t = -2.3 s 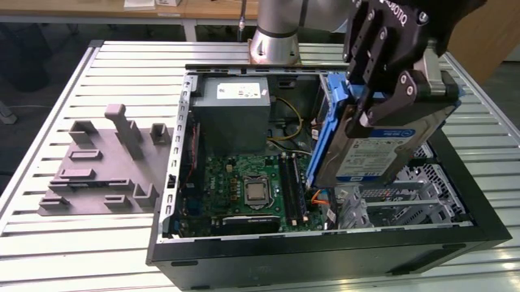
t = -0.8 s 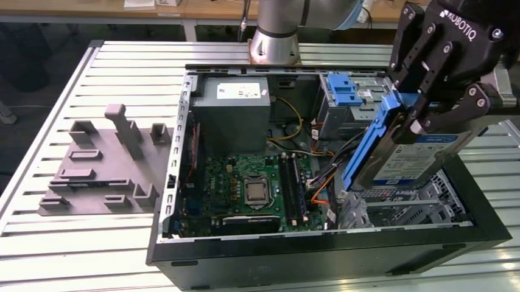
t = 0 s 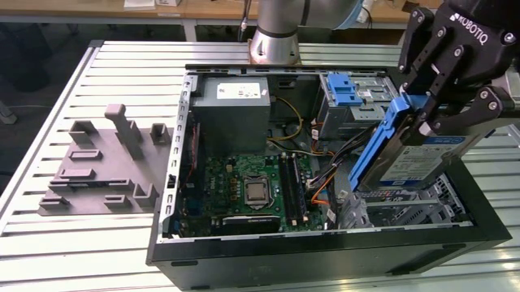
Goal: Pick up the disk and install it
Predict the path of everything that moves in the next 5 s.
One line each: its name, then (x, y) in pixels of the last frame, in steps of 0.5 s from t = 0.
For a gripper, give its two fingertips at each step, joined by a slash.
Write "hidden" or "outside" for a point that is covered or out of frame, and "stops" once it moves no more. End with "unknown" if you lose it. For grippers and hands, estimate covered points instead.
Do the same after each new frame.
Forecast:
hard disk in blue caddy: (423, 144) (427, 146) (429, 147) (430, 149) (431, 150) (431, 152) (431, 153) (430, 155) (428, 157) (426, 160) (424, 162)
gripper: (398, 120)/(408, 139) (403, 122)/(413, 141) (409, 124)/(419, 144) (412, 126)/(422, 145) (412, 128)/(422, 147) (412, 130)/(423, 149) (412, 131)/(422, 150) (411, 132)/(422, 151) (410, 134)/(420, 153) (408, 136)/(418, 155) (407, 139)/(416, 158)

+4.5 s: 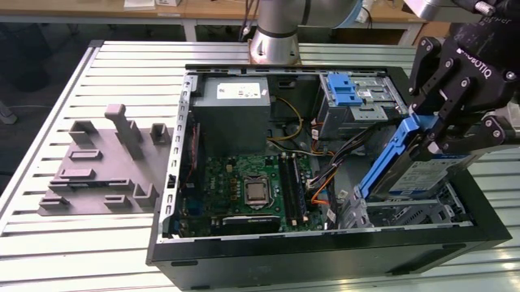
hard disk in blue caddy: (426, 160) (424, 162) (422, 164) (420, 167) (418, 170) (416, 173) (414, 175) (413, 177) (411, 179) (410, 181) (408, 183)
gripper: (408, 136)/(418, 155) (407, 139)/(416, 158) (405, 142)/(414, 160) (403, 144)/(412, 163) (401, 146)/(410, 165) (399, 149)/(408, 167) (398, 151)/(406, 170) (396, 154)/(405, 172) (395, 156)/(403, 174) (393, 158)/(401, 176) (391, 161)/(399, 179)

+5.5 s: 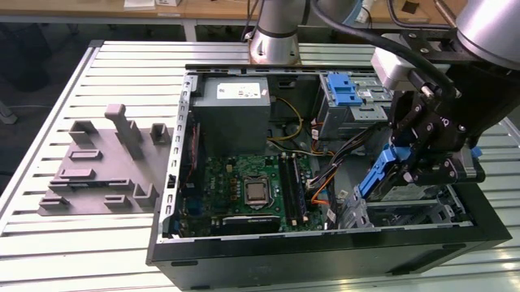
hard disk in blue caddy: (407, 186) (405, 189) (402, 192) (398, 197) (394, 202) (390, 206) (387, 211) stops
gripper: (390, 163)/(398, 181) (389, 163)/(397, 181) (389, 163)/(397, 182) (389, 161)/(398, 184) (391, 169)/(395, 177) (390, 176)/(391, 176) (389, 178)/(389, 178) (389, 178)/(389, 178) (389, 178)/(389, 178) (389, 178)/(389, 178) (398, 177)/(398, 178)

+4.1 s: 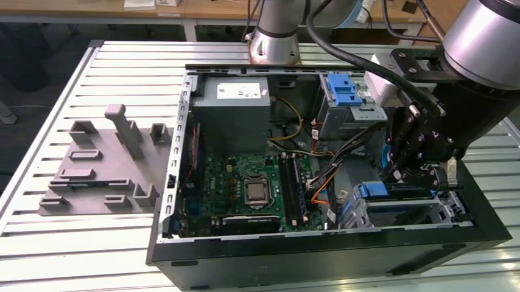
gripper: (389, 178)/(389, 178) (391, 178)/(391, 178) (401, 177)/(401, 178) (412, 175)/(412, 176) (417, 174)/(417, 174) (419, 170)/(419, 170) (419, 164)/(420, 164) (421, 159)/(421, 160) stops

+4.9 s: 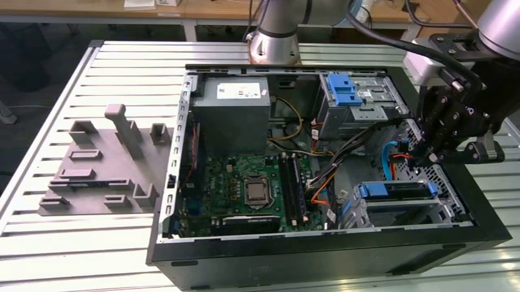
gripper: (420, 156)/(423, 162) (417, 156)/(422, 164) (414, 154)/(419, 163) (412, 154)/(416, 162) (411, 156)/(415, 164) (412, 158)/(414, 161) (411, 159)/(413, 162) (412, 167)/(414, 171) (412, 169)/(414, 172) (411, 169)/(412, 173) (412, 173)/(414, 177)

